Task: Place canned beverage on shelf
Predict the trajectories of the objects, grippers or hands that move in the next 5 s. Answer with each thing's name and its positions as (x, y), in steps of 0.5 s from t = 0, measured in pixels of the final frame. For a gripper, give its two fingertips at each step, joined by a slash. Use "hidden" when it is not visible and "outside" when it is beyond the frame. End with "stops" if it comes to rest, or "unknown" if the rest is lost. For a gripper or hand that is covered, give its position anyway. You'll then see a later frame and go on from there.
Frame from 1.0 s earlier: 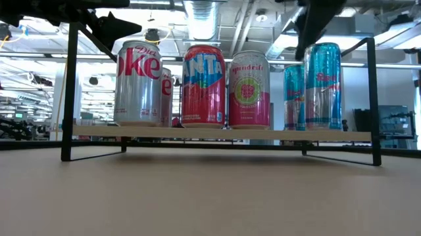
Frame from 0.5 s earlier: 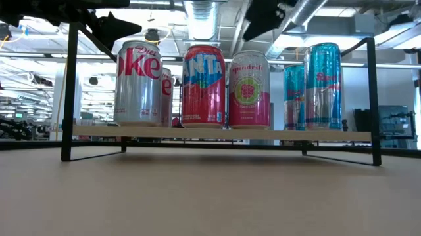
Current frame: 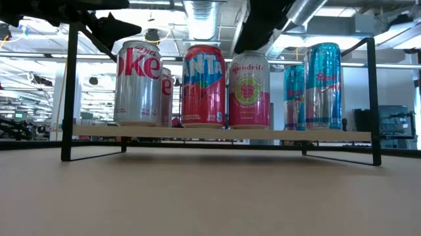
pink and white Spindrift can: (249, 90) (250, 90) (254, 89) (259, 89) (262, 88) stops
robot's left gripper: (141, 29)/(129, 8) (141, 29)/(129, 7) (141, 29)/(129, 7) (141, 29)/(129, 7) (141, 29)/(129, 7) (141, 29)/(129, 7) (141, 29)/(129, 7) (138, 25)/(126, 3) (122, 7)/outside outside (116, 10)/outside
robot's right gripper: (236, 52)/(234, 61) (243, 58)/(240, 65) (254, 61)/(249, 67) (262, 61)/(254, 68) (264, 63)/(255, 70) (259, 57)/(251, 65) (243, 27)/(238, 40) outside outside outside outside

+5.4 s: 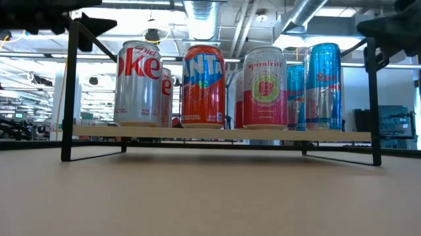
robot's left gripper: (116, 22)/(103, 3) (107, 34)/(89, 15) (107, 37)/(89, 19) (107, 53)/(89, 39) (105, 63)/(87, 52) stops
robot's right gripper: (358, 27)/(358, 28) (388, 32)/(387, 33) (392, 31)/(384, 36) stops

